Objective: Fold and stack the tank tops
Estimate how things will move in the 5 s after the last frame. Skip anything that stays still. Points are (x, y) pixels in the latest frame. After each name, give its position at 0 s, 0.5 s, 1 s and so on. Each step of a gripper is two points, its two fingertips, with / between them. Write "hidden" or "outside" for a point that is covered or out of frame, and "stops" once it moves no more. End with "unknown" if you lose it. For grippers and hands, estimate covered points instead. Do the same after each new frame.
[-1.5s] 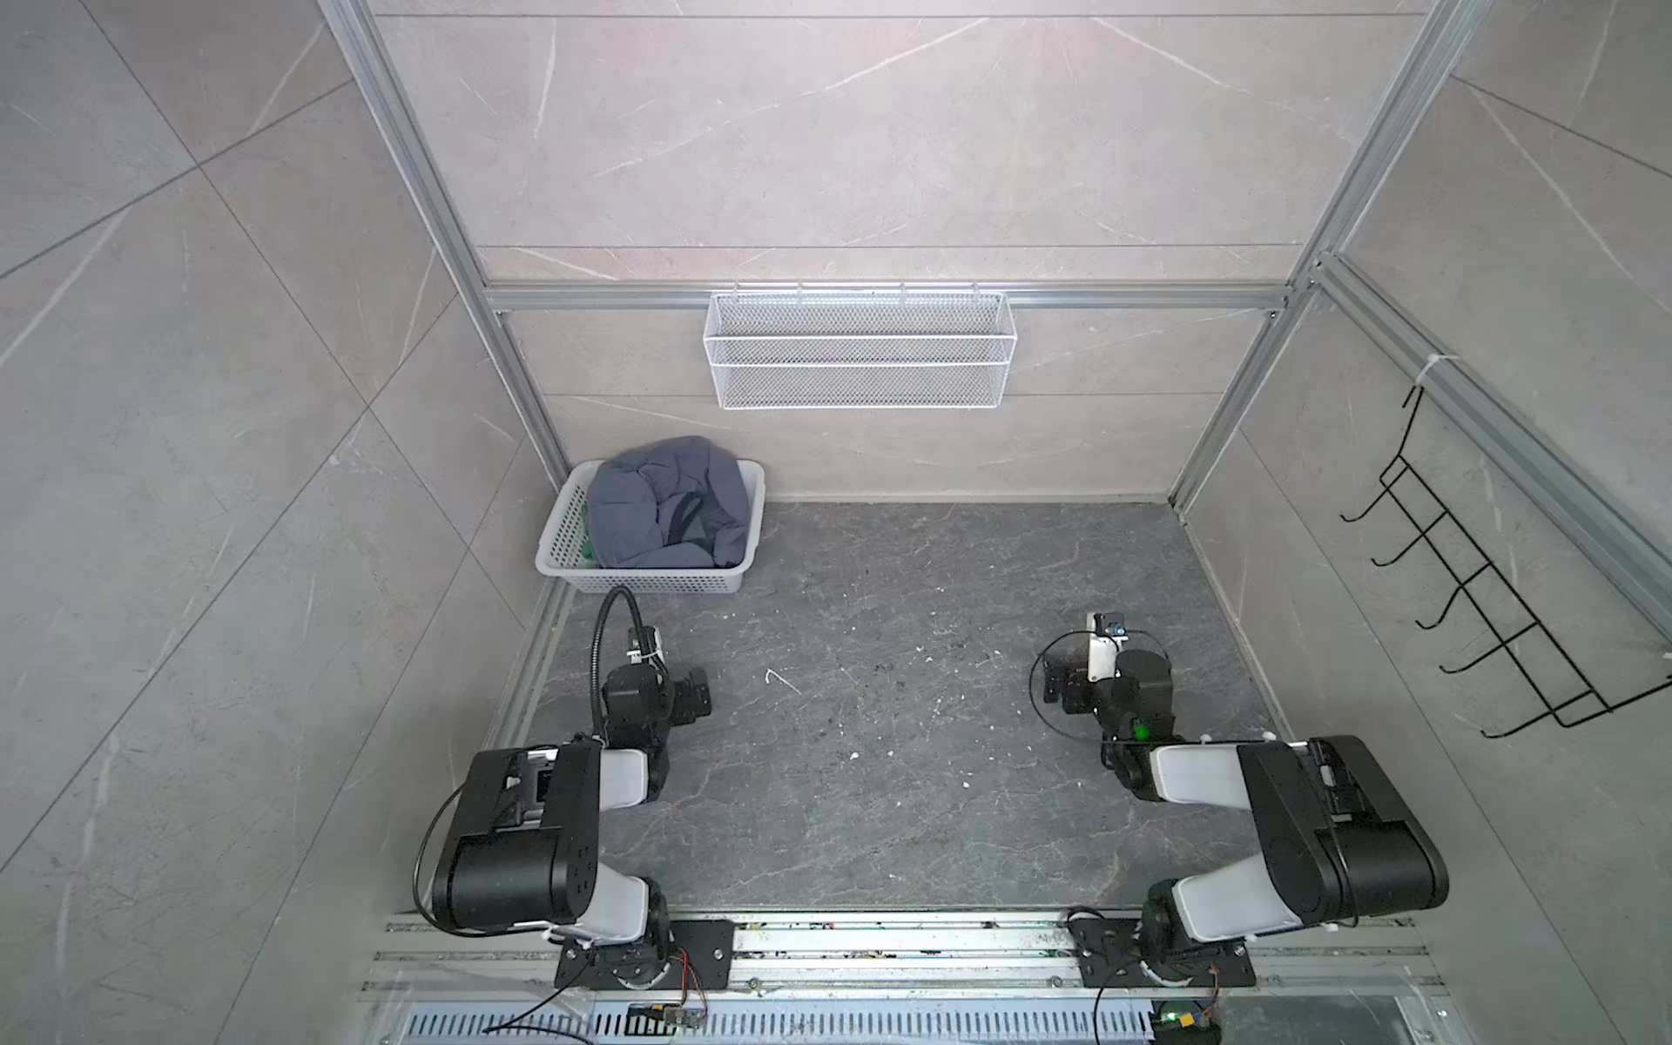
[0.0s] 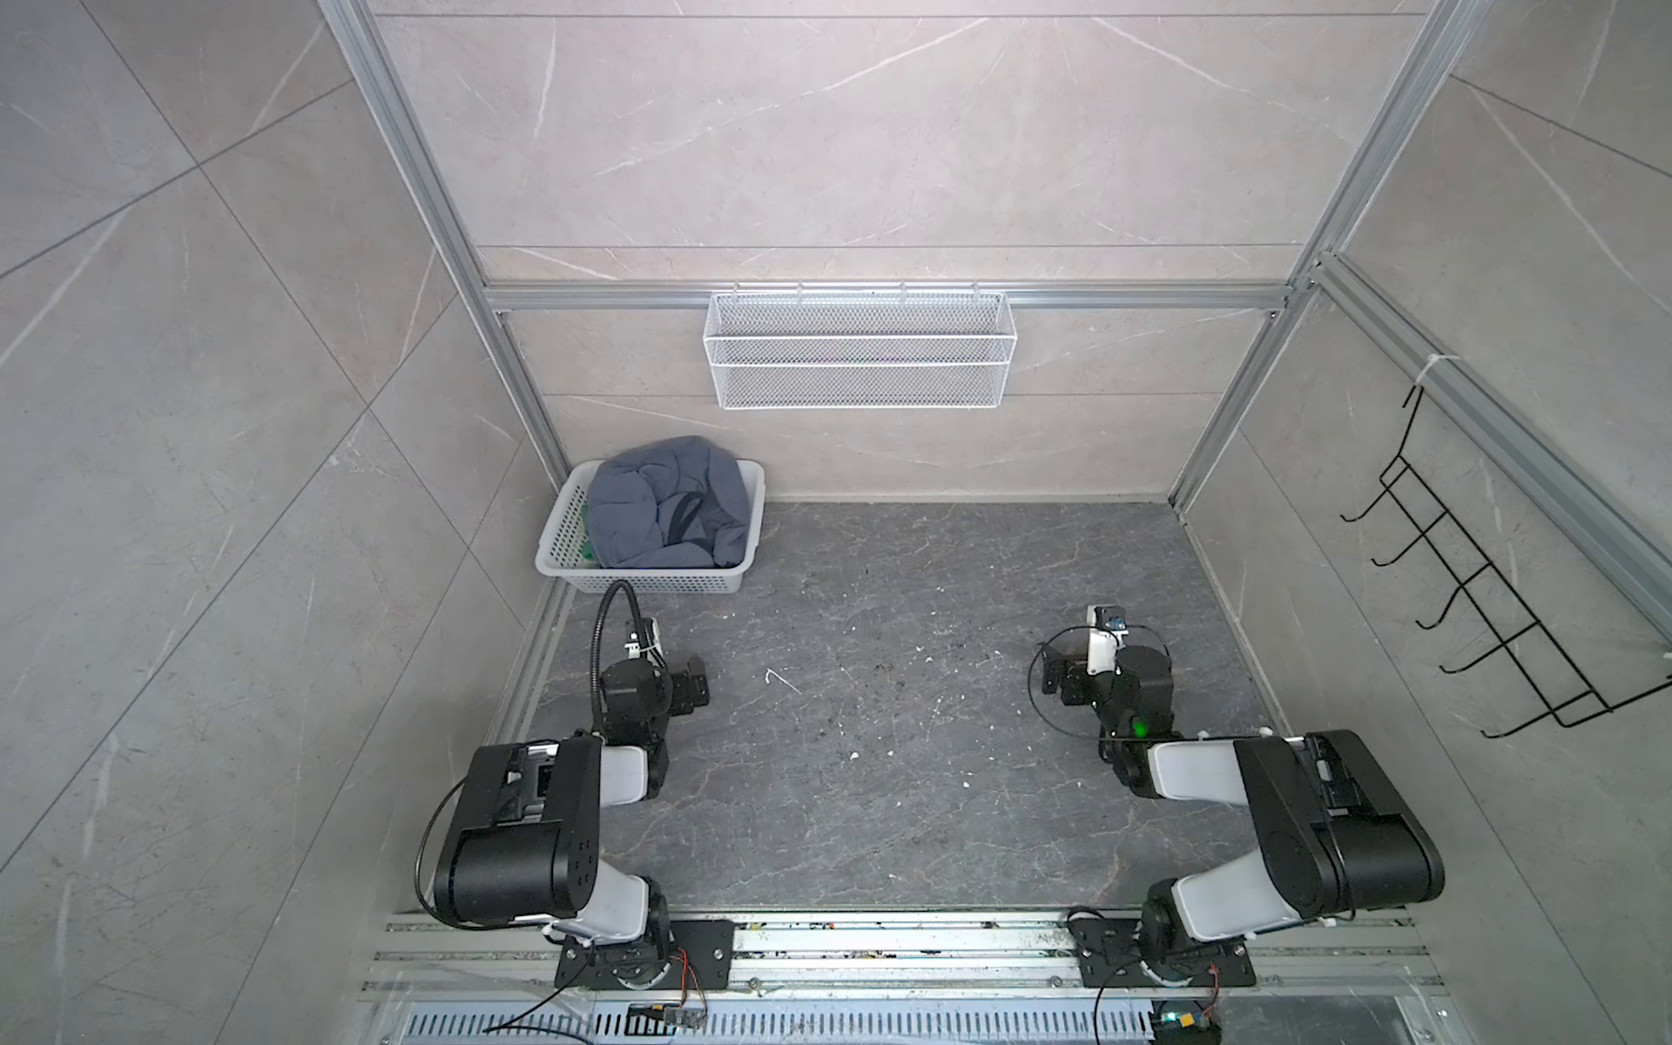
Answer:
blue-grey tank top: (669, 507) (669, 507) (669, 507) (669, 507) (669, 507) (669, 507) (671, 504) (687, 489) (951, 543) (960, 678) (961, 705)
robot's left gripper: (631, 668)/(692, 659) (635, 654)/(699, 648) (624, 626)/(684, 592) (669, 590)/(723, 557) (624, 526)/(668, 495) (638, 524)/(660, 510) (651, 499)/(651, 498) (706, 370)/(706, 370) (949, 418)/(950, 418) (815, 612)/(842, 615) (836, 660)/(880, 661)
robot's right gripper: (1044, 646)/(1104, 644) (1040, 643)/(1101, 634) (1088, 590)/(1153, 583) (1108, 639)/(1165, 652) (1082, 654)/(1133, 662) (1076, 659)/(1129, 667) (1073, 664)/(1126, 673) (1076, 667)/(1128, 677) (1084, 669)/(1139, 681) (1086, 666)/(1143, 683) (1064, 681)/(1118, 704)

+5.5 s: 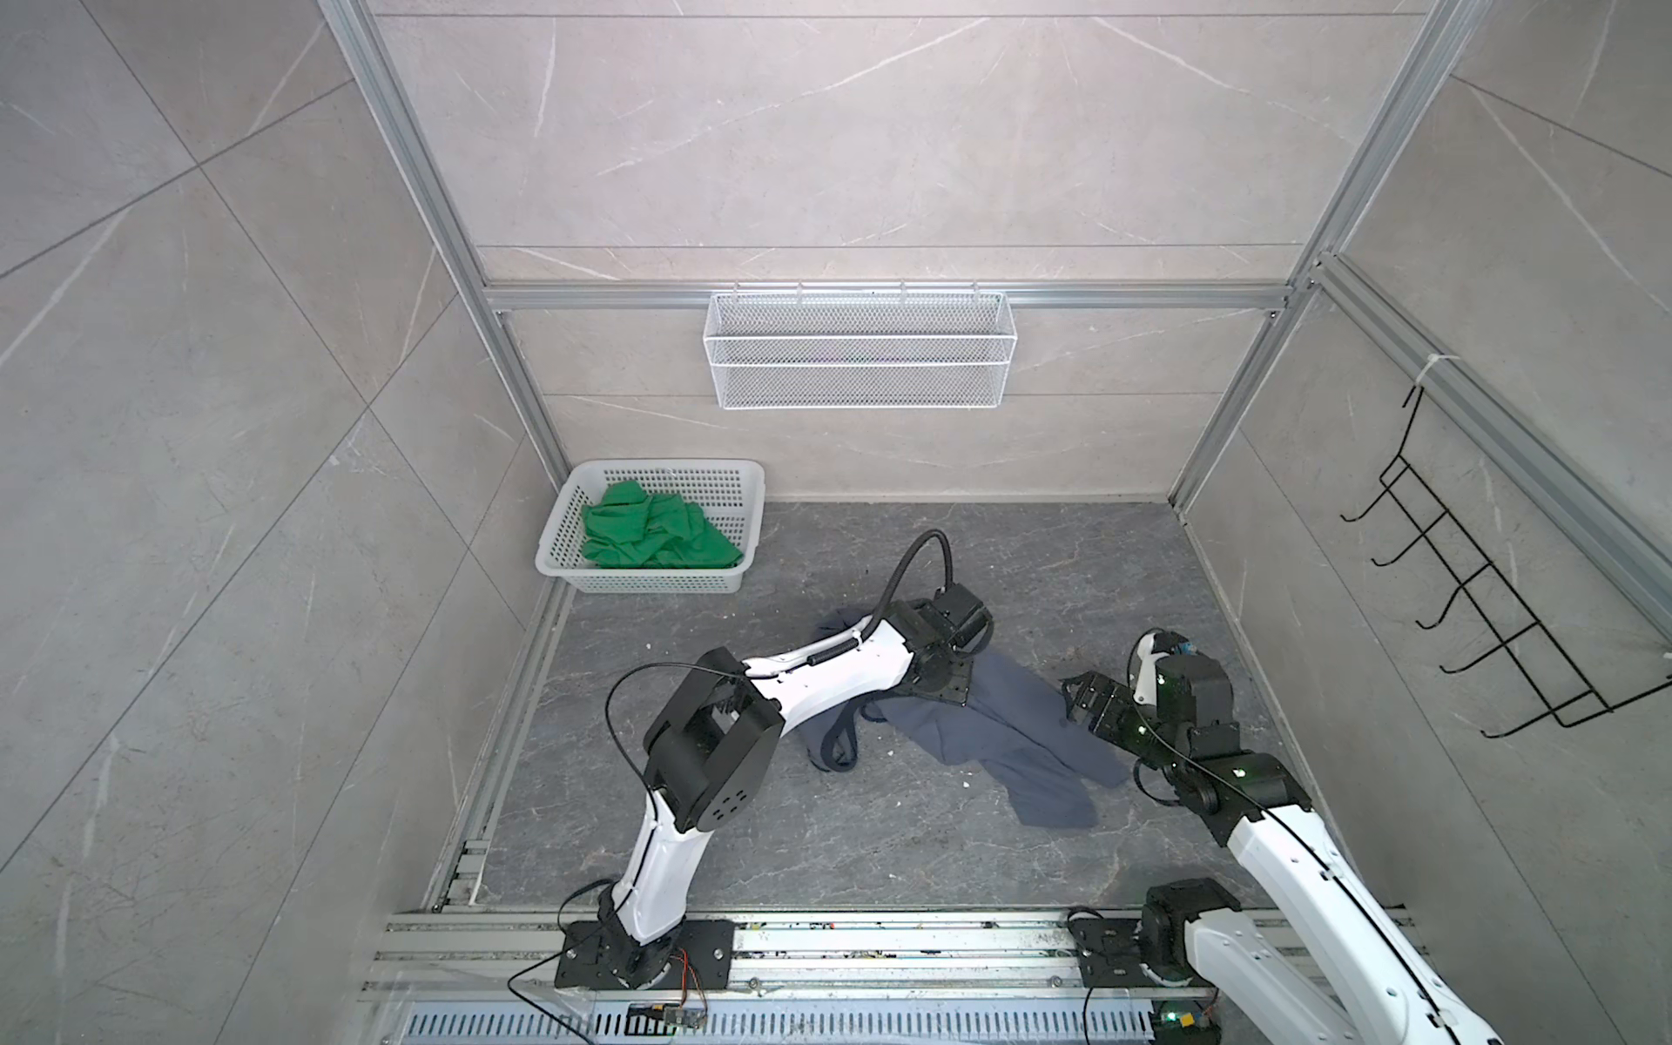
blue-grey tank top: (961, 705) (960, 704) (951, 701) (923, 717) (913, 721) (916, 716) (918, 708) (919, 695) (923, 693) (926, 695) (927, 680)
robot's left gripper: (925, 678)/(959, 685) (920, 685)/(921, 685) (778, 723)/(780, 722) (752, 684)/(801, 671) (832, 636)/(877, 632) (861, 643)/(867, 643) (848, 513)/(850, 513) (793, 716)/(819, 712) (820, 628)/(864, 623) (858, 639)/(897, 645) (870, 661)/(871, 661)
robot's right gripper: (1065, 685)/(1117, 711) (1069, 690)/(1121, 716) (1062, 696)/(1114, 723) (1061, 697)/(1113, 723) (1074, 713)/(1125, 744) (1073, 741)/(1102, 761) (1128, 605)/(1130, 606) (1077, 724)/(1082, 727) (1073, 710)/(1103, 729) (1067, 724)/(1105, 748) (1059, 739)/(1064, 742)

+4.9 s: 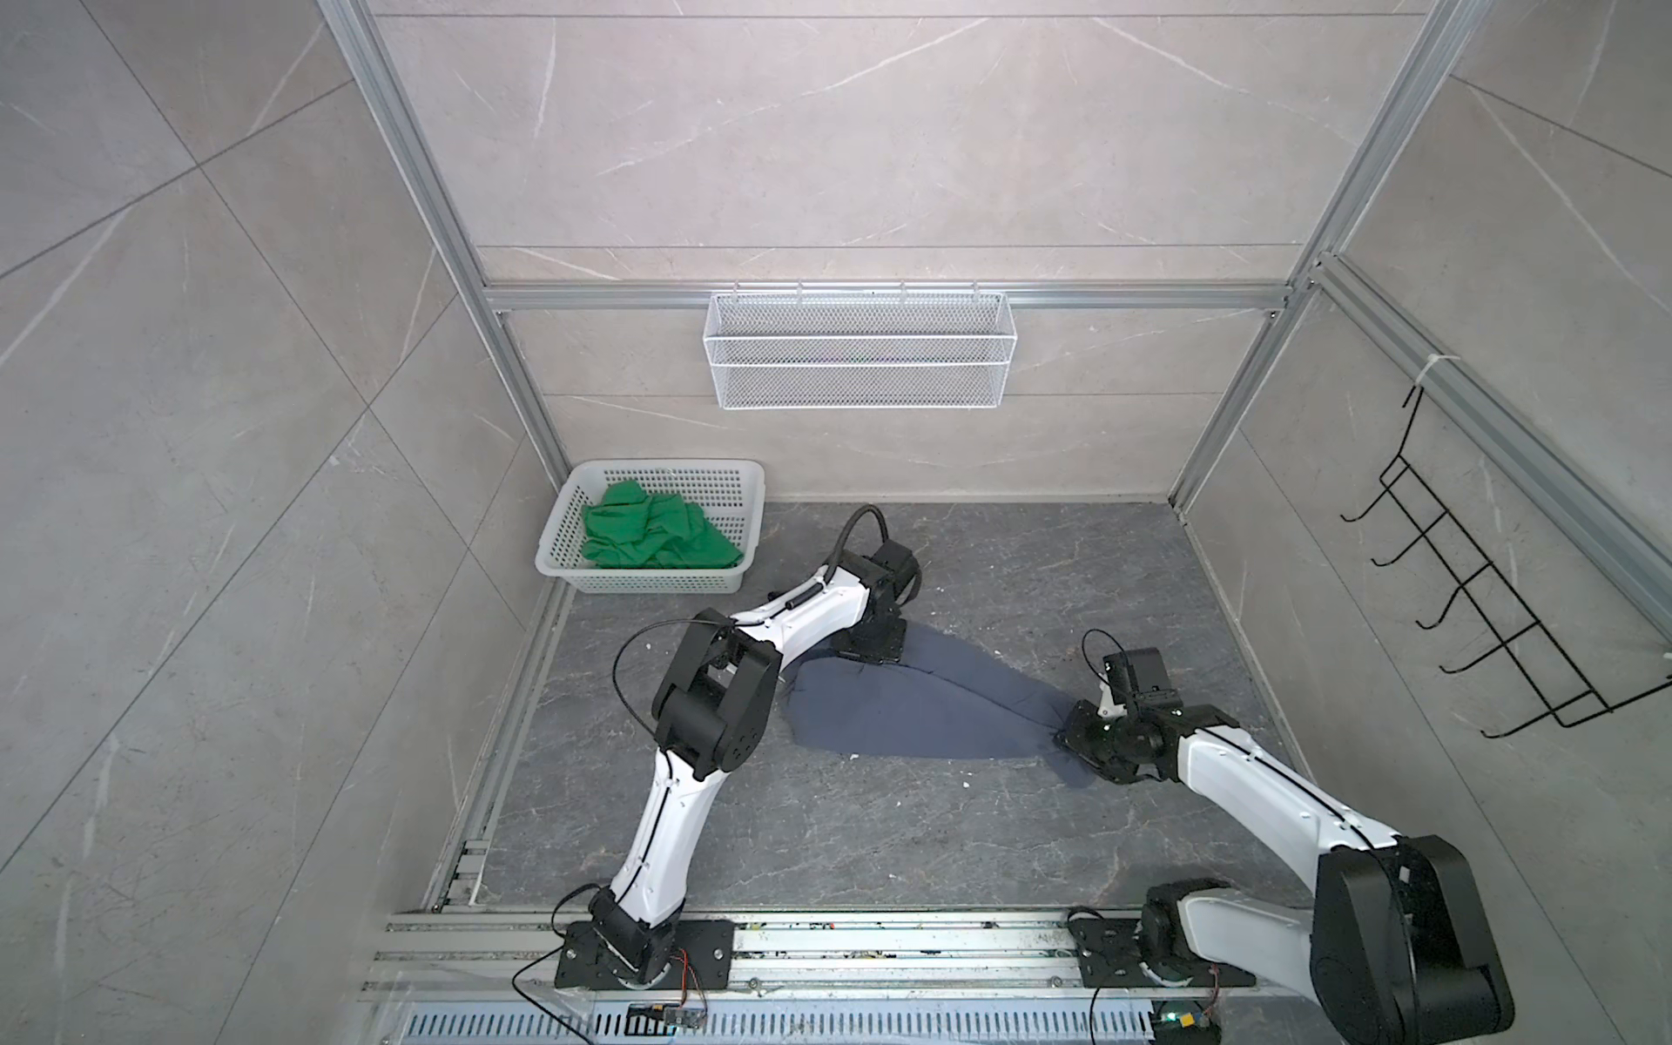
blue-grey tank top: (927, 695) (927, 637) (917, 703) (917, 707) (917, 708) (907, 702) (902, 700) (901, 700) stops
robot's left gripper: (874, 656)/(877, 657) (847, 550)/(849, 550) (784, 743)/(814, 743) (840, 700)/(878, 705) (808, 693)/(830, 700) (686, 703)/(691, 701) (642, 722)/(675, 699) (821, 713)/(874, 724) (733, 712)/(734, 712) (646, 734)/(686, 708) (777, 736)/(820, 730)
robot's right gripper: (1055, 739)/(1075, 752) (1070, 624)/(1072, 625) (1045, 750)/(1071, 760) (1060, 740)/(1093, 756) stops

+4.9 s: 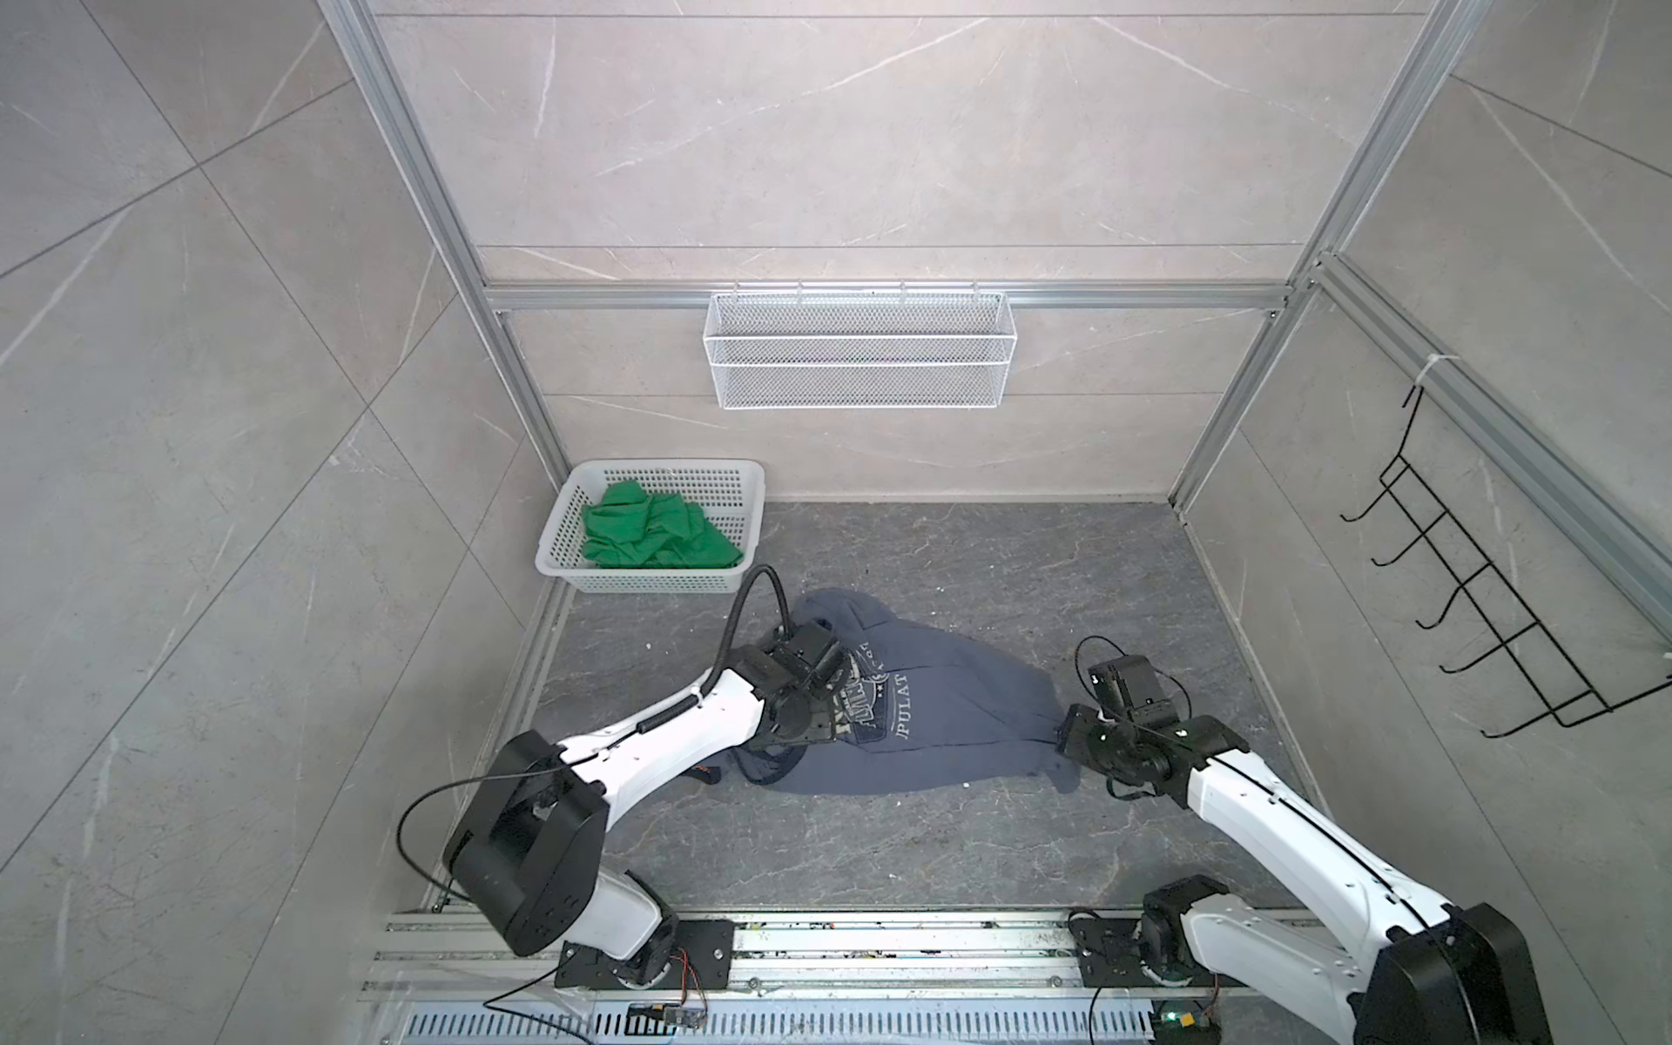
blue-grey tank top: (888, 700) (888, 700) (888, 700) (886, 698) (886, 698) (886, 698) (881, 691) (878, 668) (934, 648) (932, 677) (989, 628)
robot's left gripper: (775, 727)/(820, 721) (797, 735)/(825, 730) (807, 734)/(811, 733) (777, 714)/(780, 714) (741, 712)/(743, 711) (738, 712)/(740, 712) (734, 710)/(736, 710) (710, 625)/(713, 624) (681, 545)/(683, 545) (700, 521)/(702, 521) (726, 499)/(729, 499)
robot's right gripper: (1060, 733)/(1096, 750) (1058, 734)/(1094, 751) (1059, 734)/(1096, 751) (1065, 737)/(1102, 755) (1026, 781)/(1052, 793) (1007, 805)/(1027, 812) (1031, 784)/(1033, 784) (1082, 670)/(1084, 670) (1190, 559)/(1192, 559) (1224, 509)/(1226, 509) (1216, 494)/(1219, 494)

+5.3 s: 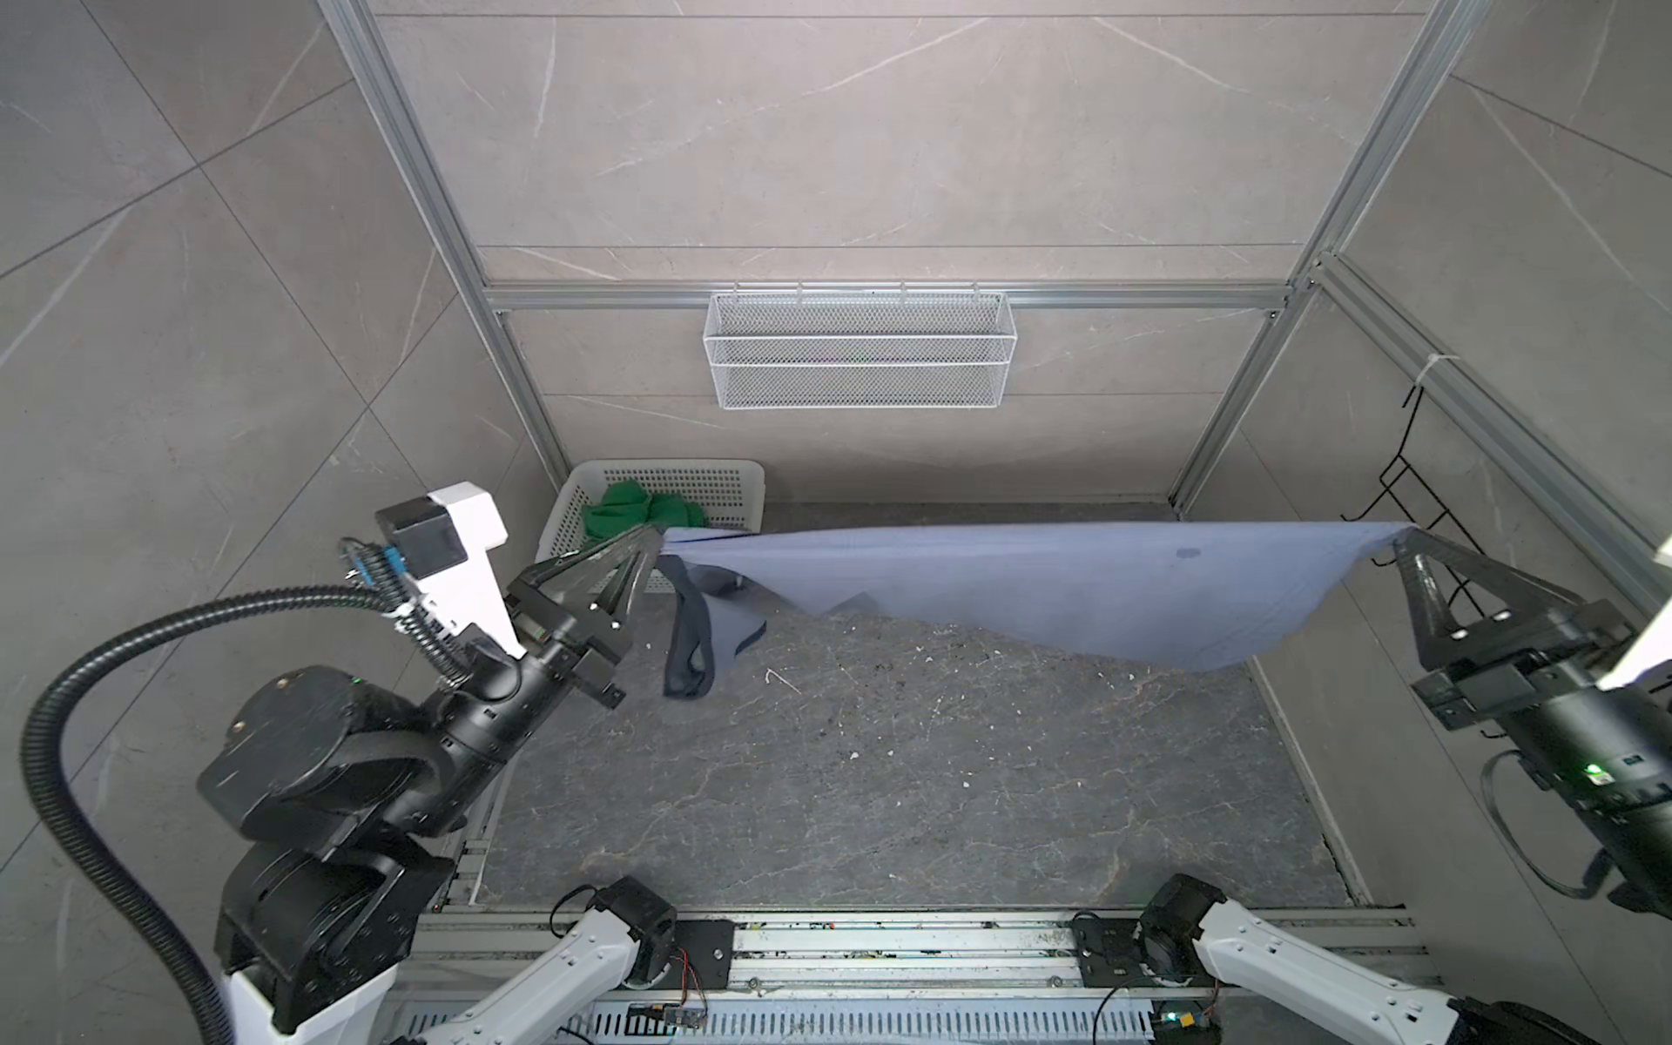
blue-grey tank top: (1035, 585) (951, 698) (931, 717) (935, 714) (933, 716) (934, 715) (937, 714) (957, 713) (977, 716) (986, 716) (1007, 716)
robot's left gripper: (657, 521)/(660, 521) (737, 484)/(739, 484) (808, 559)/(810, 559) (814, 536)/(821, 535) (801, 532)/(840, 530) (850, 605)/(886, 604) (831, 617)/(866, 613) (835, 618)/(870, 612) (868, 617)/(908, 617) (884, 653)/(921, 662) (878, 669)/(891, 673)
robot's right gripper: (1387, 528)/(1388, 527) (1288, 508)/(1290, 508) (1073, 524)/(1075, 524) (1058, 524)/(1059, 524) (1050, 534)/(1094, 537) (1023, 696)/(1065, 713) (1035, 716)/(1079, 748) (1098, 707)/(1133, 753) (1127, 689)/(1168, 731) (1069, 709)/(1114, 742) (1101, 698)/(1135, 737)

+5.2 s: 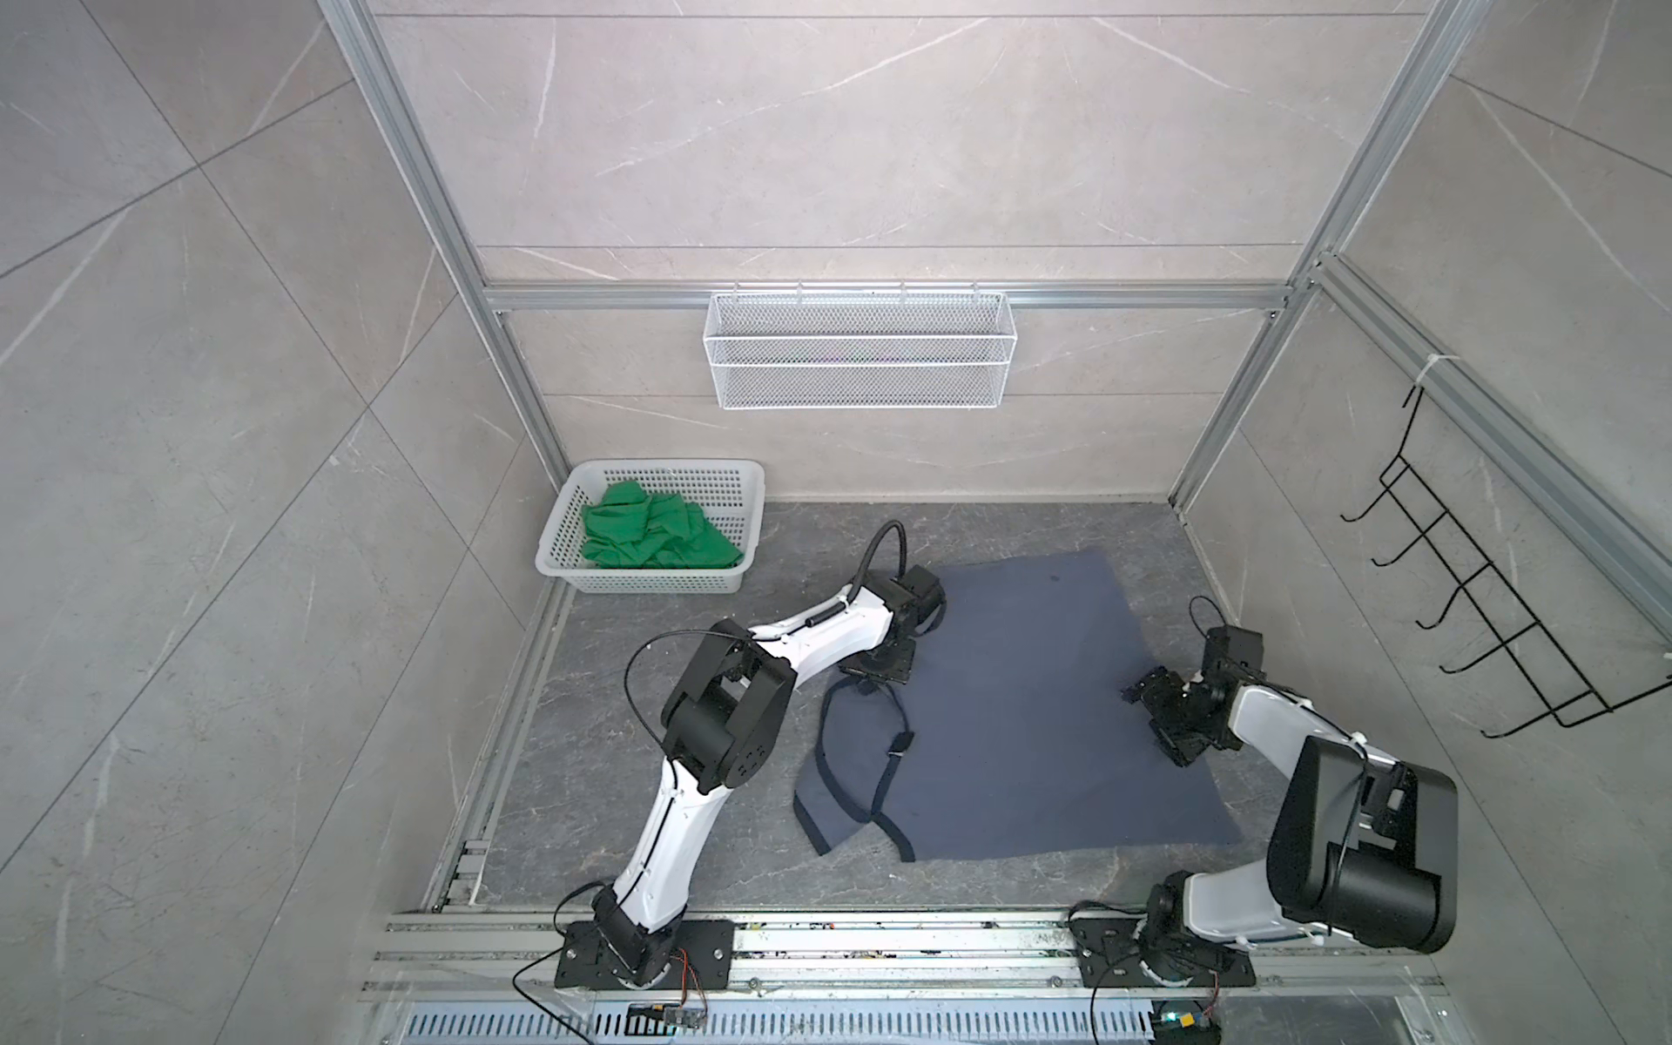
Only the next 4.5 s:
blue-grey tank top: (1014, 716) (987, 708) (977, 705) (977, 705) (976, 707) (968, 710) (958, 713) stops
robot's left gripper: (869, 668)/(872, 669) (761, 597)/(763, 597) (740, 603)/(786, 603) (814, 715)/(856, 731) (794, 772)/(813, 779) (739, 751)/(744, 751) (652, 767)/(701, 741) (668, 764)/(717, 743) (721, 757)/(758, 742) (693, 795)/(722, 775)
robot's right gripper: (1125, 698)/(1157, 741) (1160, 720)/(1194, 768) (1135, 702)/(1172, 745) (1078, 705)/(1121, 738) (1070, 718)/(1113, 751) (1073, 721)/(1117, 753) (1081, 719)/(1125, 752) (1086, 710)/(1132, 743) (1078, 713)/(1122, 745) (1075, 714)/(1119, 746)

